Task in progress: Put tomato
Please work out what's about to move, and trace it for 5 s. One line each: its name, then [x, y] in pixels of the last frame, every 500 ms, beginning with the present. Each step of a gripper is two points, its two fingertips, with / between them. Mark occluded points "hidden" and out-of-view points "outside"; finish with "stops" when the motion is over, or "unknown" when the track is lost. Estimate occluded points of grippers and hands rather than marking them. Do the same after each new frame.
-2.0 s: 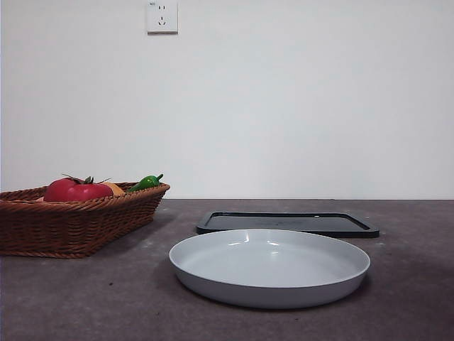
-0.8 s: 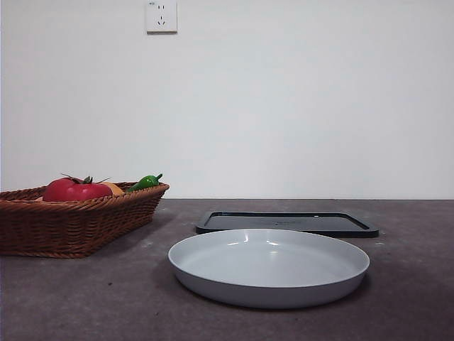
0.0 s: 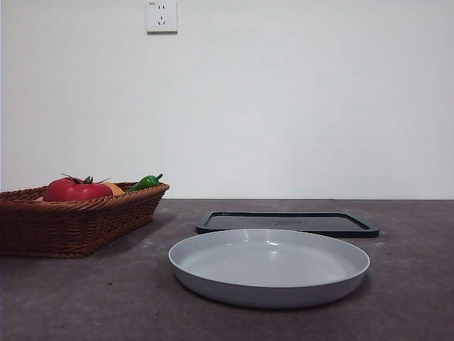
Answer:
red tomato: [78, 205] [78, 205] [78, 205] [78, 205] [78, 205] [78, 205] [78, 205] [78, 205] [78, 205] [79, 203] [99, 136]
left gripper: outside outside outside outside [45, 9]/[0, 26] [73, 68]/[19, 85] [97, 135]/[42, 146] [109, 177]/[56, 183] [111, 202]/[57, 205] [107, 200]/[63, 203] [124, 126]/[77, 134]

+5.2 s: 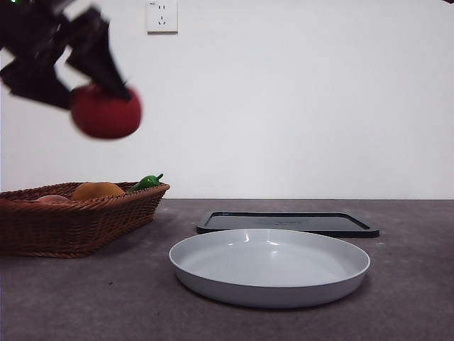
red tomato: [106, 111] [185, 108] [247, 164] [263, 220] [260, 232] stops
left gripper: [130, 99]/[82, 109] [209, 90]/[159, 111] [275, 148]/[222, 164] [292, 209]/[239, 213] [290, 222]/[235, 224] [286, 200]/[226, 210] [221, 74]/[168, 106] outside outside outside outside
right gripper: outside outside outside outside outside outside outside [387, 0]/[415, 28] [334, 10]/[367, 53] [257, 95]/[303, 127] [228, 174]/[282, 188]

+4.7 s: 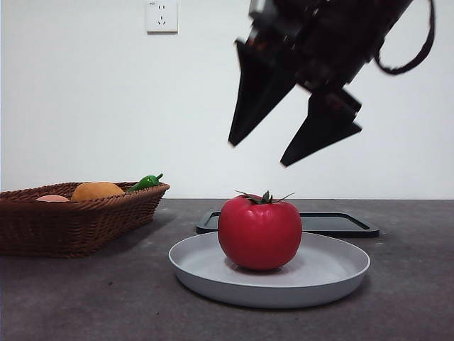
red tomato: [260, 233] [260, 233] [260, 233] [257, 220] [280, 148] [278, 185] [279, 201] stops
right gripper: [232, 145]/[283, 165] [226, 193]/[281, 203] [222, 233]/[279, 234] [221, 225]/[275, 221] [254, 151]/[296, 151] [257, 189]/[294, 188] [257, 205]/[294, 204] [256, 199]/[301, 200] [283, 74]/[335, 83] outside outside

